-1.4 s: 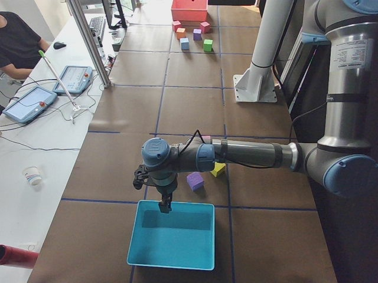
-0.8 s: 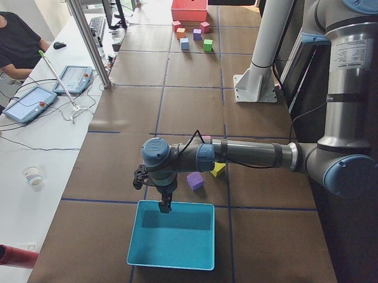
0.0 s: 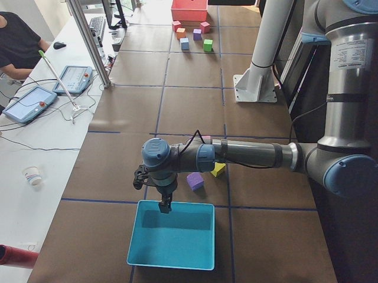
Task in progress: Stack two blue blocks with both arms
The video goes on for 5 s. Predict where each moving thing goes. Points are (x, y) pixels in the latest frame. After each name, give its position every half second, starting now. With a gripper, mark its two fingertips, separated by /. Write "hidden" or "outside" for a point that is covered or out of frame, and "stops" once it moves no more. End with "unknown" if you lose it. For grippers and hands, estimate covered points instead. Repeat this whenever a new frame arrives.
robot's left gripper: (170, 210)/(175, 189) (170, 208)/(175, 188) (168, 204)/(174, 183) (168, 203)/(174, 182) (168, 203)/(174, 182) (168, 203)/(174, 182) (168, 202)/(174, 181) (167, 199)/(173, 179) (167, 198)/(173, 178) (166, 195)/(172, 175) (166, 193)/(172, 173)
robot's right gripper: (192, 1)/outside outside outside (174, 13)/(174, 10) (179, 30)/(179, 24) (183, 39)/(182, 33) (184, 44)/(183, 37) (184, 48)/(183, 41) (184, 47)/(183, 43) (182, 43)/(182, 39) (182, 55)/(182, 51)

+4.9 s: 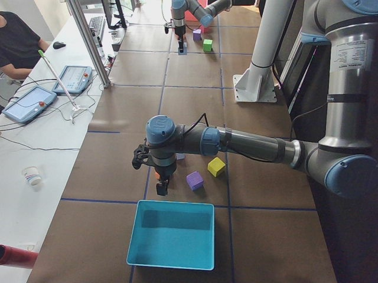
blue block: (182, 48) (182, 60) (181, 71) (180, 82) stops
robot's left gripper: (166, 193)/(172, 173) (166, 193)/(171, 173) (166, 193)/(172, 173) (166, 193)/(171, 173) (165, 190)/(170, 170) (169, 161)/(174, 144) (174, 149)/(175, 133) (174, 155)/(173, 140) (178, 156)/(176, 143) (180, 159)/(179, 145) (182, 154)/(181, 145)
robot's right gripper: (181, 51)/(181, 47) (180, 72)/(181, 67) (177, 85)/(179, 79) (178, 87)/(180, 82) (178, 88)/(180, 79) (176, 79)/(178, 71) (174, 57)/(176, 49) (172, 36)/(173, 30) (171, 30)/(172, 23) (170, 27)/(170, 20) (168, 22)/(169, 16)

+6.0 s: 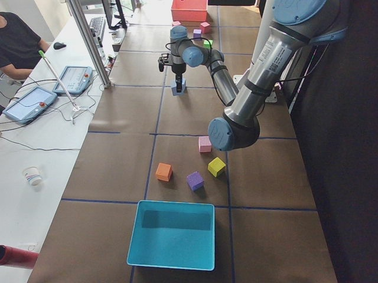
blue block: (177, 88) (176, 82) (175, 77) (176, 74) (178, 75) (179, 75) stops
robot's left gripper: (179, 95)/(179, 88) (177, 78)/(177, 73) (174, 77)/(175, 71) (177, 78)/(178, 72) (180, 79)/(181, 74) (182, 80)/(183, 75) (181, 81)/(183, 75) (180, 80)/(182, 71) (177, 73)/(179, 63) (178, 81)/(180, 70) (165, 100)/(170, 89)
robot's right gripper: (181, 1)/outside outside outside outside outside outside outside outside outside outside outside

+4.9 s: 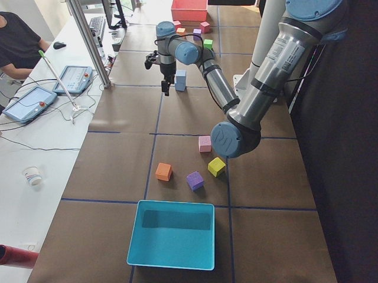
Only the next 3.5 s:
robot's left gripper: (168, 95)/(172, 84) (156, 123)/(163, 109) (152, 164)/(159, 146) (168, 201)/(172, 180) (172, 212)/(176, 190) (173, 213)/(176, 191) stops

